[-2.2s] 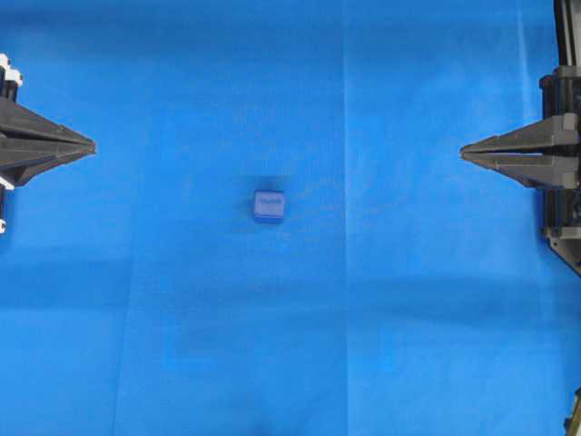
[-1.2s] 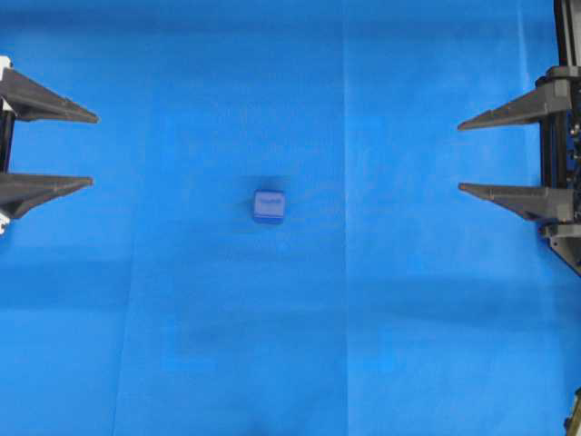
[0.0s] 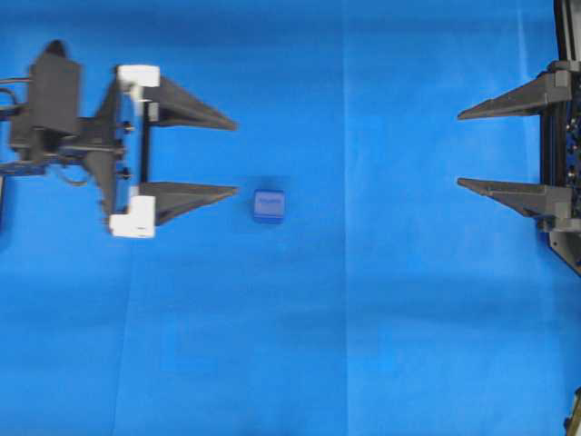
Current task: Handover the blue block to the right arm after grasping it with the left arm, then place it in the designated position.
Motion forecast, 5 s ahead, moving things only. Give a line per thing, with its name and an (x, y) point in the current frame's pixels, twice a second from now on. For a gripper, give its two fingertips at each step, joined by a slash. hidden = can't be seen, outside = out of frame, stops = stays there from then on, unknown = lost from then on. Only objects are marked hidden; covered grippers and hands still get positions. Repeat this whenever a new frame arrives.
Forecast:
robot's left gripper: (240, 118)/(237, 199) (311, 116)/(313, 195) (302, 141)/(304, 215) (292, 167)/(292, 238) (292, 167)/(292, 238) (292, 167)/(293, 238) (290, 168)/(291, 239) (283, 176)/(284, 242) (278, 180)/(282, 241) (275, 194)/(280, 250) (277, 205)/(279, 237)
robot's right gripper: (468, 193)/(464, 107) (467, 192)/(463, 107) (467, 193)/(463, 107) (467, 193)/(462, 108) (467, 193)/(462, 108) (467, 193)/(462, 108) (466, 193)/(462, 108) (462, 194)/(458, 110) (458, 195)/(454, 111) stops

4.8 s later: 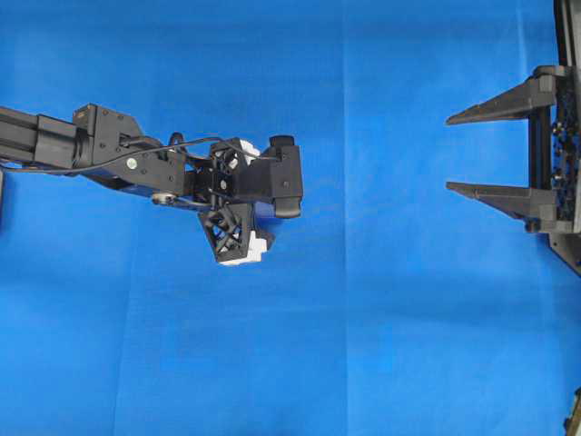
blue block: (269, 206) (271, 206) (259, 201) (253, 181) (250, 170) (249, 167) (249, 167) (251, 167) (244, 157) (229, 146) (222, 144)
robot's left gripper: (276, 194)/(281, 248) (270, 199)/(273, 229) (266, 196)/(268, 226) (261, 174)/(263, 209) (259, 158)/(261, 197) (259, 159)/(261, 197) (259, 158)/(262, 197) (261, 158)/(263, 197) (265, 143)/(266, 184) (237, 131)/(236, 174) (237, 131)/(236, 174)

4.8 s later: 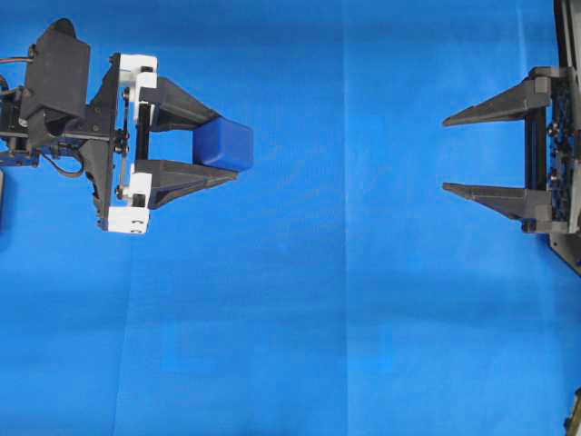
robot's right gripper: (451, 197)/(448, 114) (453, 197)/(450, 109) (450, 197)/(457, 110) (445, 195)/(456, 124) (444, 194)/(458, 130) (444, 194)/(459, 130) (443, 194)/(458, 130) (442, 195)/(456, 131) (397, 200)/(403, 135) (306, 206)/(296, 142) (234, 204)/(212, 140)

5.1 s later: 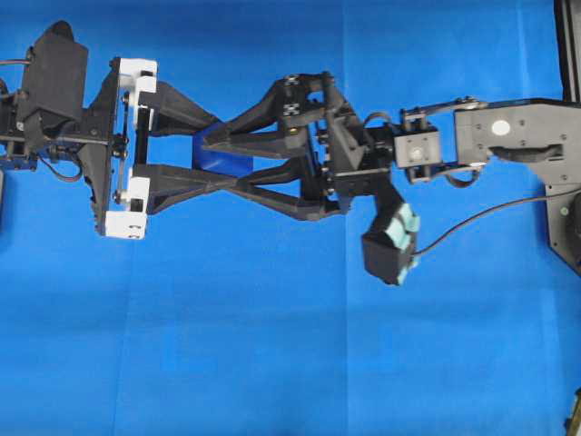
blue block: (222, 150) (221, 151) (221, 154) (221, 156) (221, 158) (265, 161) (346, 162) (384, 162) (394, 163) (408, 161) (413, 161)
robot's left gripper: (236, 136)/(235, 179) (236, 138)/(234, 181) (236, 146)/(233, 189) (236, 146)/(233, 189) (237, 132)/(231, 213) (230, 131)/(224, 212) (216, 130)/(208, 211) stops
robot's right gripper: (228, 203)/(205, 139) (215, 200)/(190, 136) (211, 182)/(195, 146) (211, 181)/(196, 145) (211, 182)/(196, 146) (244, 184)/(230, 151) (345, 185)/(339, 152) (370, 184)/(364, 153) (379, 188)/(374, 147) (390, 188)/(387, 143) (391, 187)/(389, 146)

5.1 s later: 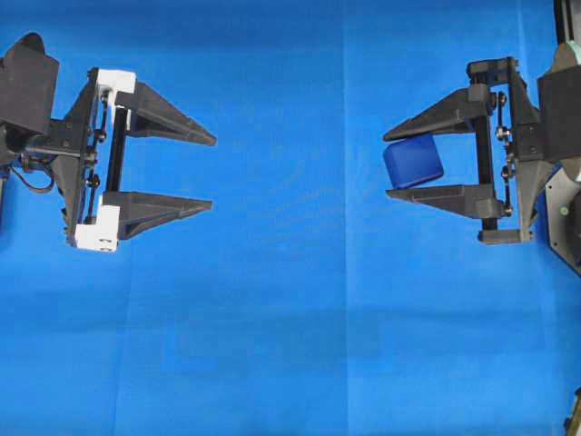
blue block: (413, 161) (413, 161) (414, 161) (423, 164) (433, 167) (428, 170) (426, 172) (389, 180) (340, 188) (310, 194) (281, 200)
robot's right gripper: (391, 187)/(389, 146) (392, 186)/(390, 146) (391, 186)/(389, 146) (398, 187)/(398, 151) (408, 191)/(410, 156) (403, 193)/(405, 160) (401, 195)/(403, 162) (367, 204)/(368, 172) (306, 212)/(308, 184) (258, 227)/(260, 201) (243, 226)/(246, 202)

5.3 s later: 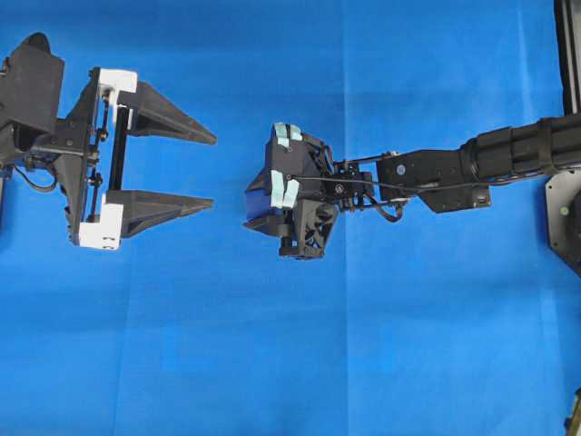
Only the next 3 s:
blue block: (262, 203) (269, 205) (275, 206) (280, 207) stops
robot's right gripper: (241, 223)/(244, 200) (239, 233)/(246, 189) (239, 234)/(247, 187) (260, 221)/(268, 170) (316, 195)/(323, 135) (356, 186)/(361, 123) (347, 188)/(347, 121)

